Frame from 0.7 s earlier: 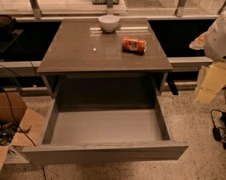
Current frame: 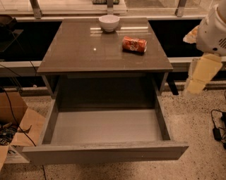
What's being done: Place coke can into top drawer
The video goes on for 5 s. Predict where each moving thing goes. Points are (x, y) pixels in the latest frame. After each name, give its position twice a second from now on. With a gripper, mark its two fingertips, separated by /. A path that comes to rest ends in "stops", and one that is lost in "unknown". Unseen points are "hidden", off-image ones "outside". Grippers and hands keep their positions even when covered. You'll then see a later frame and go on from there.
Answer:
gripper with yellow fingers: (189, 96)/(184, 39) (176, 80)/(177, 31) (170, 75)/(173, 30) (163, 72)/(168, 30) (147, 63)/(154, 27) (140, 59)/(147, 28) (132, 56)/(140, 28) (128, 54)/(136, 30) (129, 57)/(136, 35) (130, 58)/(135, 39) (132, 52)/(135, 41)

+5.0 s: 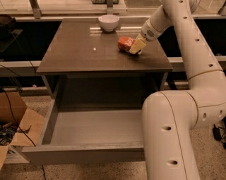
red coke can: (130, 46) (127, 41) (123, 37) (119, 31) (116, 37) (112, 47) (108, 63) (107, 83) (109, 105) (118, 118) (125, 126)
gripper with yellow fingers: (132, 52)/(135, 41) (129, 48)/(132, 36) (127, 44)/(130, 30) (126, 40)/(127, 23) (124, 48)/(125, 27) (121, 56)/(120, 36) (118, 72)/(116, 52) (116, 93)/(114, 73) (117, 114)/(117, 96) (124, 128)/(125, 110) (131, 135)/(132, 118)

